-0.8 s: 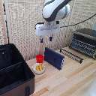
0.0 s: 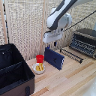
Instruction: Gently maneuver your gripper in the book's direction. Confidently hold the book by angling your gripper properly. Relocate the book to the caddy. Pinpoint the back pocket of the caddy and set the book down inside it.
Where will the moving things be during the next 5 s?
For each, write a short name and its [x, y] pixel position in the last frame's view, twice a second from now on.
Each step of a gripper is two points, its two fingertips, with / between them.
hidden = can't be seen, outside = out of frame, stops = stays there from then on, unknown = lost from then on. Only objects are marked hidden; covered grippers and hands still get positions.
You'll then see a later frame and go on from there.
dark blue book: [54, 59] [54, 59] [54, 59] [53, 59] [54, 57] [55, 55] [57, 49] [58, 41] [59, 29] [60, 28] [61, 26]
gripper: [56, 45]/[50, 47] [58, 50]/[52, 53] [58, 55]/[53, 57] [55, 56]/[52, 57] [54, 56]/[52, 57] [57, 53]/[54, 54] [58, 47]/[56, 47] [58, 40]/[56, 40] [59, 28]/[56, 29] [62, 24]/[58, 24] [62, 23]/[58, 24]

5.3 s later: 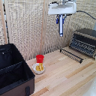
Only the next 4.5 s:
dark blue book: [61, 25] [56, 25] [48, 26] [39, 27] [31, 26] [22, 25] [14, 28] [7, 36] [4, 41] [1, 59]
gripper: [62, 23]/[58, 23] [59, 24]/[55, 24] [50, 25]/[47, 25] [41, 26]/[38, 26] [34, 25]/[31, 24] [25, 23]/[24, 22] [15, 25]/[14, 24] [7, 34]/[6, 33] [2, 39]/[1, 37] [2, 39]/[1, 37]

